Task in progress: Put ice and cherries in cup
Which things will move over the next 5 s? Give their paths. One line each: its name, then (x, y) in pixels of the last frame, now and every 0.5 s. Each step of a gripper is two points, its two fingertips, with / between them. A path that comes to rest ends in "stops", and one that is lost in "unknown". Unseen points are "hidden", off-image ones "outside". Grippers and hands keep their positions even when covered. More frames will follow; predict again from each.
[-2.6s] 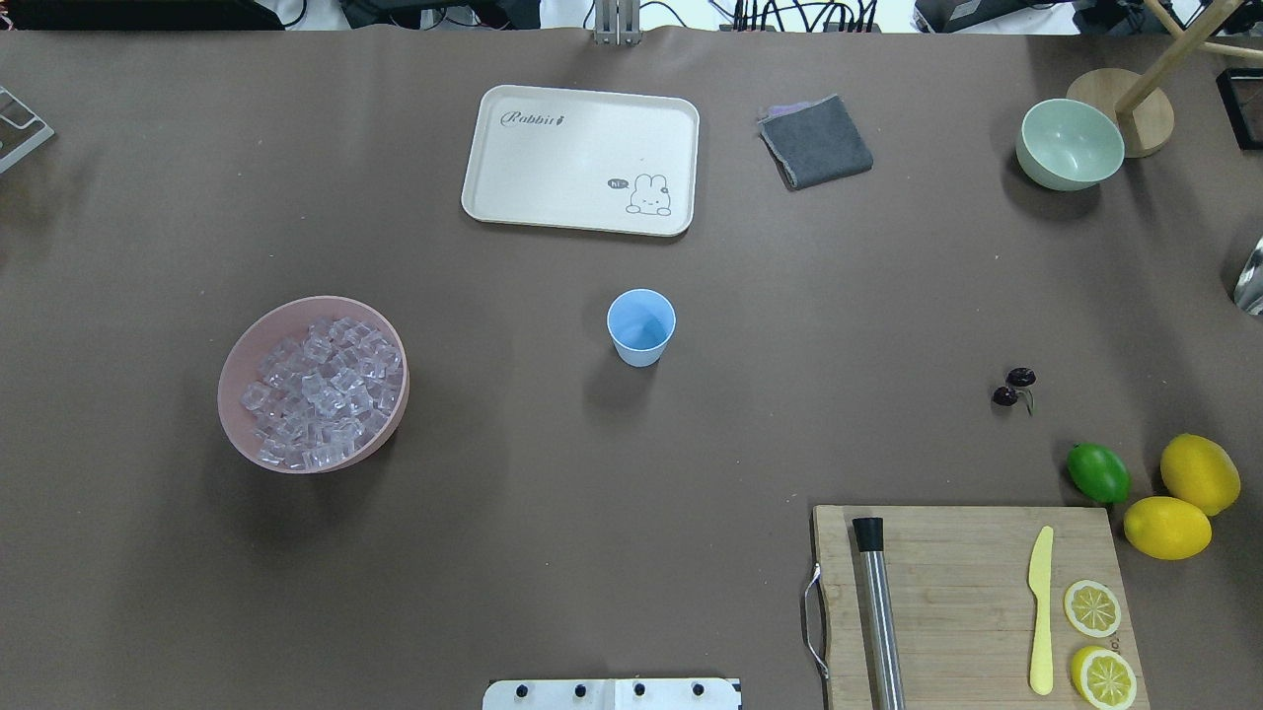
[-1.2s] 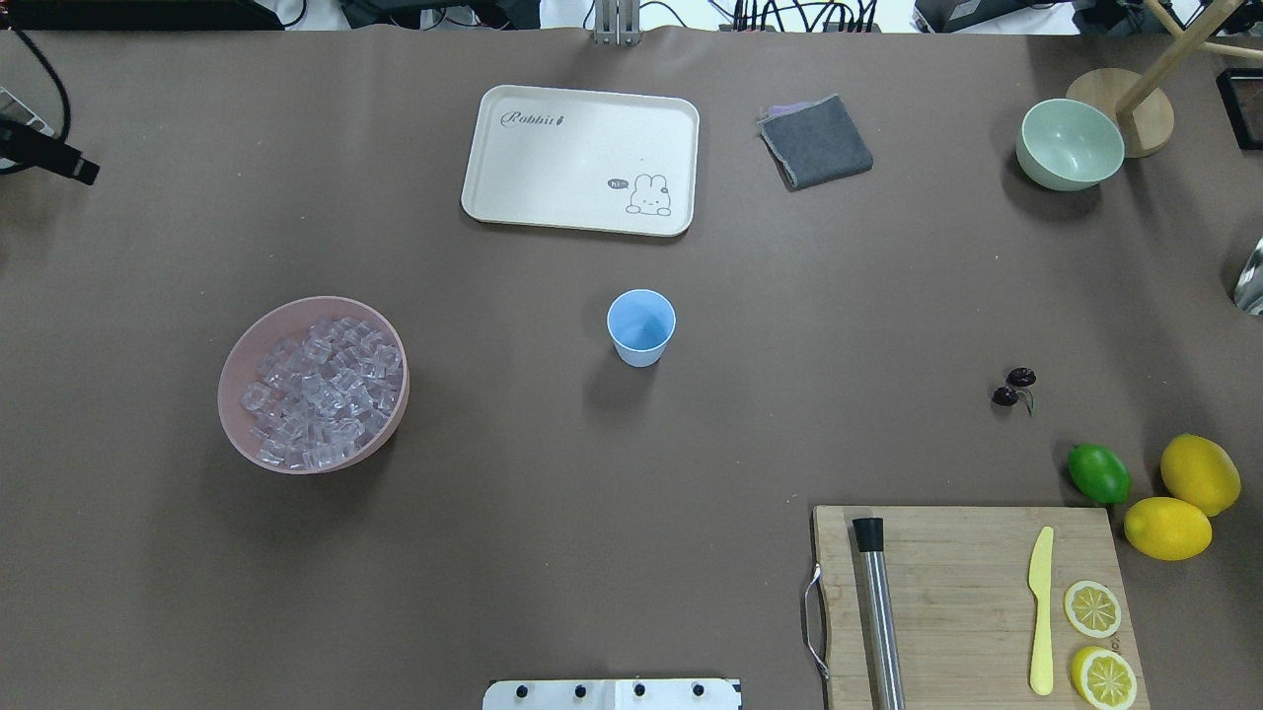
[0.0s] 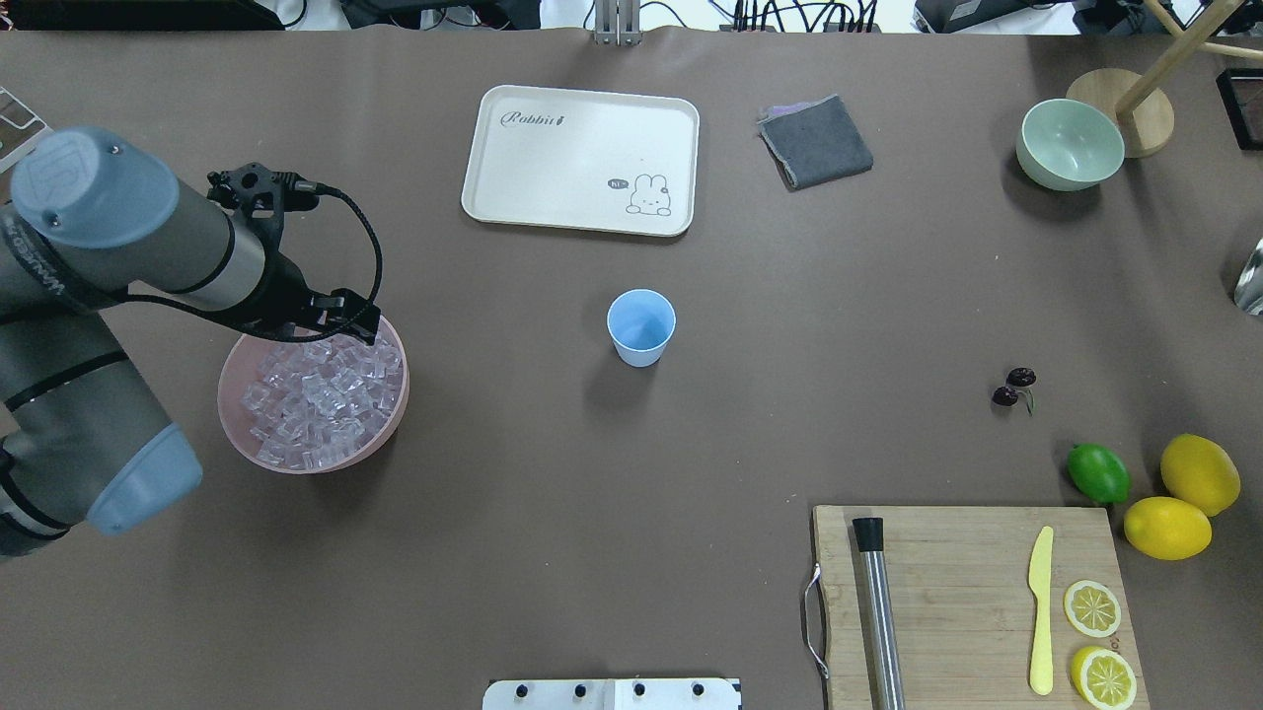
robot's left gripper: (293, 340)/(367, 344) (302, 376)/(371, 381) (307, 384)/(367, 388) (325, 384)/(359, 385) (332, 384)/(353, 385) (314, 383)/(365, 386) (296, 392)/(357, 395) (301, 400)/(361, 401) (306, 405)/(360, 405) (315, 406)/(356, 406) (319, 384)/(360, 384)

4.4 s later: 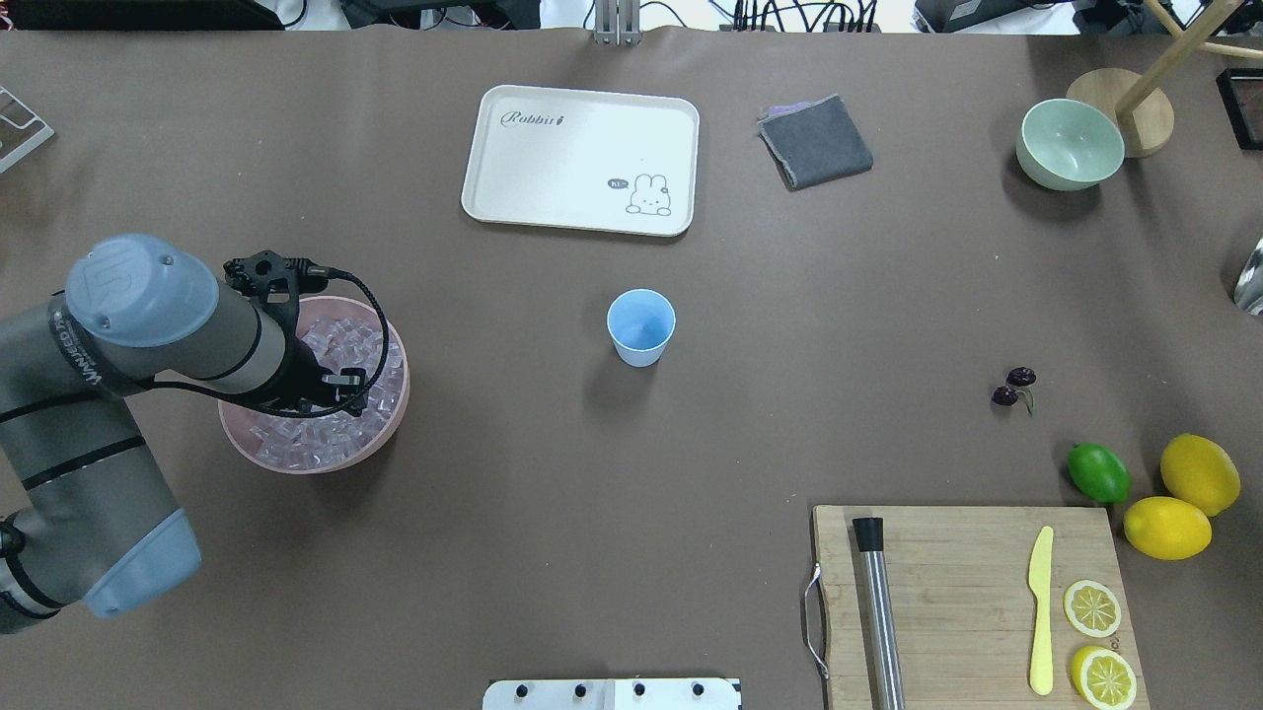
clear ice cube: (345, 385) (347, 370) (448, 295) (583, 240) (623, 273) (639, 299) (634, 331) (630, 342) stops
robot's left gripper: (314, 406)/(355, 406) (318, 394)/(359, 394) (386, 308)/(428, 309) (565, 241)/(607, 241) (616, 270)/(656, 270) (623, 291)/(663, 292) (615, 294)/(659, 294) (590, 281)/(666, 280) (438, 237)/(512, 235) (257, 275)/(332, 273) (275, 321)/(347, 322)
robot's right gripper: outside outside outside outside outside outside outside outside (1247, 231)/outside (1224, 234)/outside (1221, 234)/outside

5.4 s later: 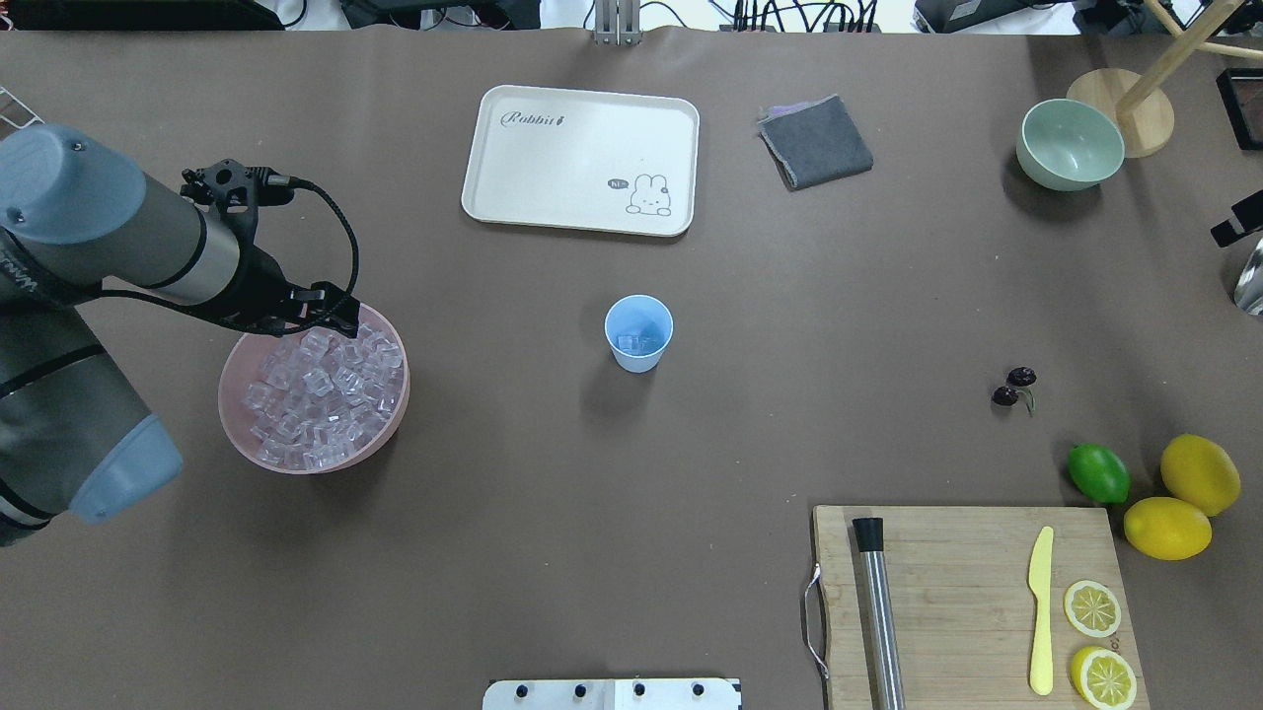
clear ice cube: (347, 377) (347, 377) (347, 377) (348, 377) (349, 378) (352, 376) (419, 314) (499, 279) (590, 290) (632, 313) (638, 332)
robot's left gripper: (296, 340)/(361, 342) (305, 360)/(363, 363) (307, 371)/(363, 374) (320, 377)/(363, 380) (328, 382)/(364, 385) (334, 373)/(356, 375) (377, 304)/(401, 306) (496, 273)/(521, 275) (578, 285)/(602, 287) (612, 311)/(634, 313) (616, 318)/(640, 321)
robot's right gripper: (1222, 236)/outside (1224, 241)/outside (1225, 243)/outside (1226, 245)/outside (1229, 250)/outside (1229, 250)/outside (1227, 249)/outside (1227, 251)/outside (1244, 251)/outside outside outside

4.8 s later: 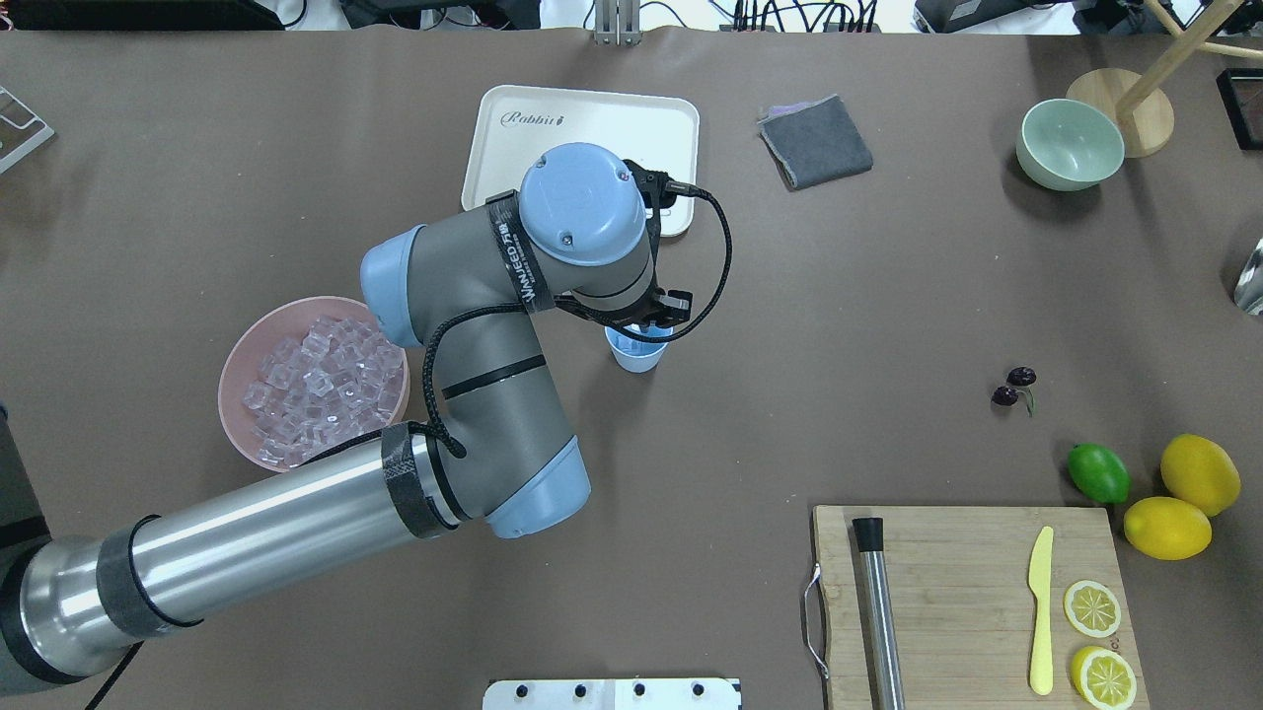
robot's left gripper: (617, 319)/(640, 321) (595, 305)/(654, 312) (493, 246)/(571, 249) (385, 218)/(464, 219) (370, 208)/(448, 210) (368, 215)/(445, 217) (366, 218)/(442, 219) (368, 213)/(445, 215) (372, 216)/(448, 218) stops
robot's right gripper: outside outside (1226, 277)/outside (1076, 320)/(1135, 296) (996, 347)/(1048, 316) (990, 372)/(1042, 340) (986, 394)/(1036, 361) (997, 401)/(1042, 369) (1009, 399)/(1037, 379) (1011, 396)/(1032, 381) (1010, 388)/(1022, 379)

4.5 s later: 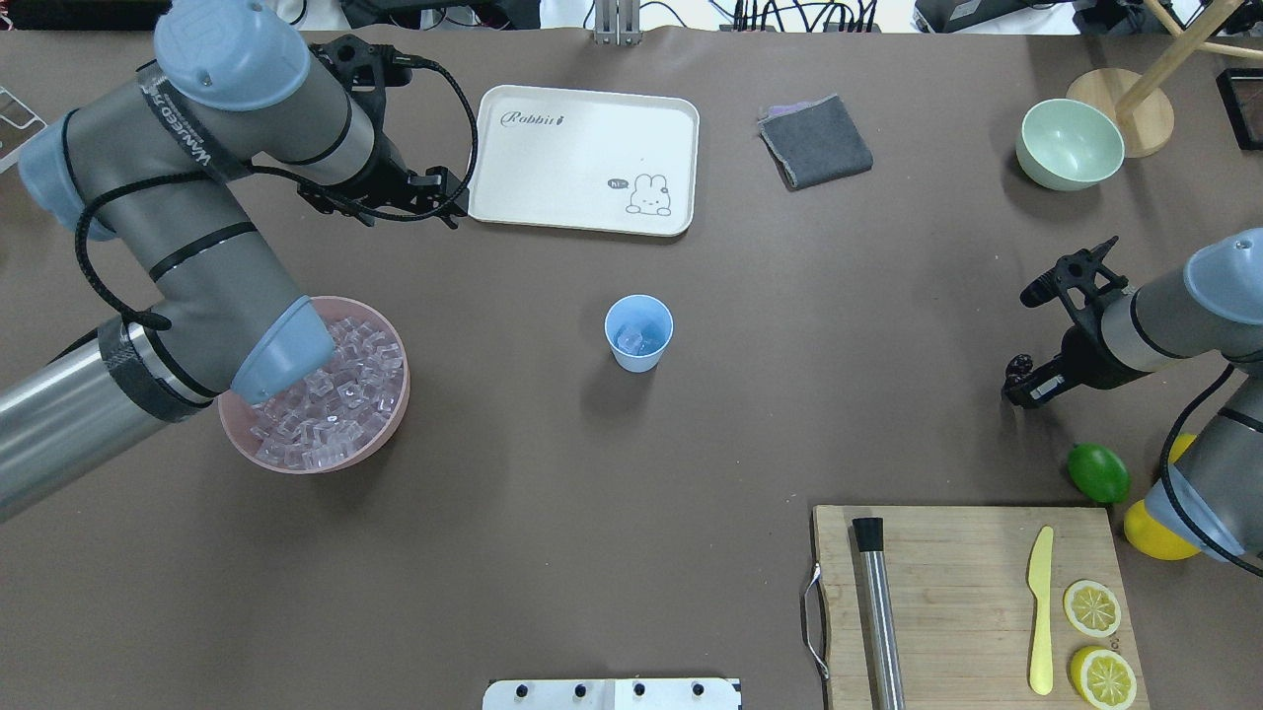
pair of dark cherries: (1016, 379) (1013, 371) hidden hidden hidden hidden hidden hidden (645, 337) stops
robot's left gripper: (373, 218)/(450, 220) (375, 223)/(451, 226) (376, 227)/(452, 230) (379, 228)/(455, 231) (380, 231)/(456, 234) (382, 229)/(458, 233) (383, 230)/(458, 234) (377, 224)/(452, 227) (342, 208)/(418, 214) (160, 175)/(239, 186) outside
robot's right gripper: (1011, 396)/(1031, 381) (1010, 388)/(1021, 379) (1008, 373)/(1014, 369) (915, 327)/(921, 324) (702, 310)/(710, 308) (620, 335)/(628, 333) (612, 346)/(621, 343) (592, 344)/(653, 329) (598, 327)/(675, 311) (720, 262)/(792, 244) (1040, 203)/(1096, 174)

